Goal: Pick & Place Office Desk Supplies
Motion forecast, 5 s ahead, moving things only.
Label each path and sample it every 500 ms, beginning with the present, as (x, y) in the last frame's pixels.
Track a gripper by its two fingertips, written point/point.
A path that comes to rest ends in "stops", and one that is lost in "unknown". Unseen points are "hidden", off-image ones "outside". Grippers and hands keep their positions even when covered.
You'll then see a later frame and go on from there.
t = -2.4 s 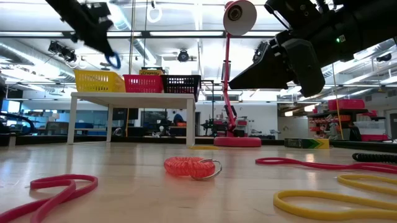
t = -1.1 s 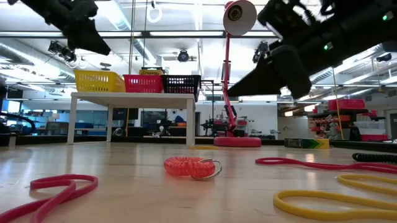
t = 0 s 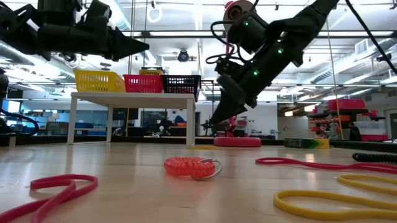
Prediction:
yellow rubber band: (204, 147) (204, 147) (204, 147) (203, 147) (209, 126) (197, 77) (191, 63) (187, 79) (187, 71) (186, 74) hidden
robot's left gripper: (149, 46)/(149, 46) (150, 55)/(150, 55) stops
robot's right gripper: (212, 121)/(215, 122) (208, 140)/(214, 139) (207, 144)/(211, 143) (205, 148)/(205, 147) (214, 121)/(214, 121) (199, 39)/(199, 39) (189, 57)/(189, 57) (184, 74)/(185, 74) (187, 59)/(189, 60) (181, 65)/(184, 67) (177, 59)/(186, 71)

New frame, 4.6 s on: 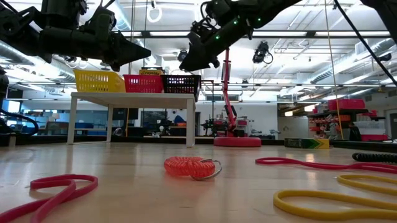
robot's left gripper: (151, 53)/(151, 53) (151, 53)/(151, 53) (151, 52)/(151, 52) (151, 53)/(151, 52) (152, 58)/(152, 57) (153, 76)/(153, 76) (23, 80)/(20, 72) outside outside outside outside
robot's right gripper: (181, 68)/(185, 70) (179, 59)/(188, 72) (190, 74)/(198, 81) (188, 63)/(195, 67) (204, 55)/(204, 56) (226, 72)/(226, 72) (223, 57)/(223, 57) (223, 53)/(223, 54) stops

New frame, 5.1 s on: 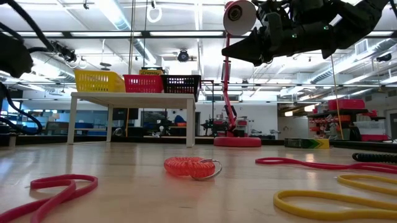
yellow and green crayon box: hidden hidden hidden (39, 127) (77, 125) (90, 131) (93, 142) stops
robot's left gripper: outside outside outside (74, 98)/(74, 98) (100, 90)/(100, 90) (110, 104)/(110, 104) (113, 87)/(113, 88) (89, 96)/(100, 93) (88, 130)/(122, 126) (85, 134)/(119, 131) (82, 133)/(117, 133)

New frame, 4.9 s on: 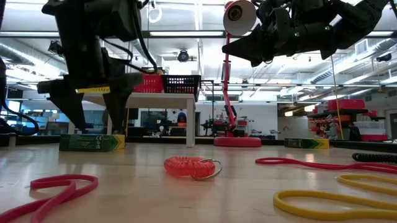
yellow and green crayon box: (92, 142) (92, 142) (91, 142) (96, 142) (101, 141) (127, 118) (169, 89) (181, 80) (187, 86) (194, 89) (212, 100)
robot's left gripper: (84, 130)/(119, 129) (82, 135)/(117, 136) (74, 132)/(109, 135) (71, 139)/(108, 142) (80, 146)/(110, 151) (114, 118)/(133, 123) (161, 89)/(177, 96) (169, 85)/(184, 92) (175, 91)/(191, 92) (172, 99)/(183, 99) (149, 103)/(154, 106)
robot's right gripper: (223, 49)/(223, 49) (223, 49)/(223, 49) (223, 48)/(223, 49) (223, 48)/(223, 49) (223, 48)/(223, 48) (221, 59)/(222, 61) (205, 66)/(209, 80) (203, 67)/(208, 79) (206, 74)/(206, 74) stops

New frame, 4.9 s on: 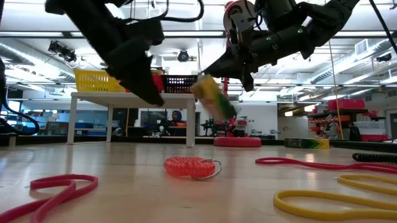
yellow and green crayon box: (213, 98) (207, 107) (196, 115) (197, 122) (197, 122) (196, 123) (197, 124) (195, 124) (194, 124) (198, 126) (192, 118)
robot's left gripper: (155, 102)/(162, 104) (137, 114)/(138, 116) (134, 87)/(133, 83) (144, 81)/(143, 76) (145, 80)/(145, 76) (147, 77)/(147, 72) (147, 78)/(148, 72) (149, 80)/(150, 74) (149, 81)/(150, 75) (151, 83)/(151, 76) (152, 80)/(152, 73)
robot's right gripper: (205, 72)/(205, 72) (200, 78)/(200, 78) (194, 85)/(194, 85) (196, 88)/(196, 89) (197, 90)/(197, 90) (198, 94)/(198, 94) (198, 95)/(199, 99) (197, 90)/(200, 102) (198, 94)/(200, 102) (200, 97)/(200, 98) (202, 88)/(202, 88)

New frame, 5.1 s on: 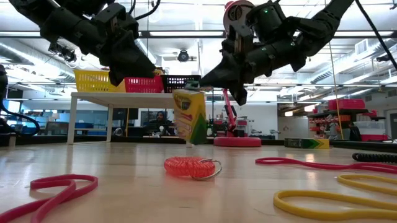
yellow and green crayon box: (190, 116) (200, 118) (203, 121) (202, 124) stops
robot's left gripper: (154, 76)/(154, 69) (155, 73)/(155, 66) (155, 73)/(155, 66) (155, 73)/(156, 66) (155, 73)/(156, 66) (155, 73)/(156, 66) (155, 74)/(156, 66) (155, 74)/(156, 67) (164, 67)/(163, 63) (193, 67)/(191, 61) (214, 98)/(209, 91)
robot's right gripper: (201, 83)/(201, 83) (200, 81)/(200, 81) (203, 85)/(203, 85) (202, 80)/(202, 81) (203, 90)/(203, 91) (208, 100)/(208, 100) (210, 102)/(210, 102) (212, 107)/(213, 111) (218, 78)/(221, 90) (259, 91)/(259, 92) (263, 80)/(264, 81)

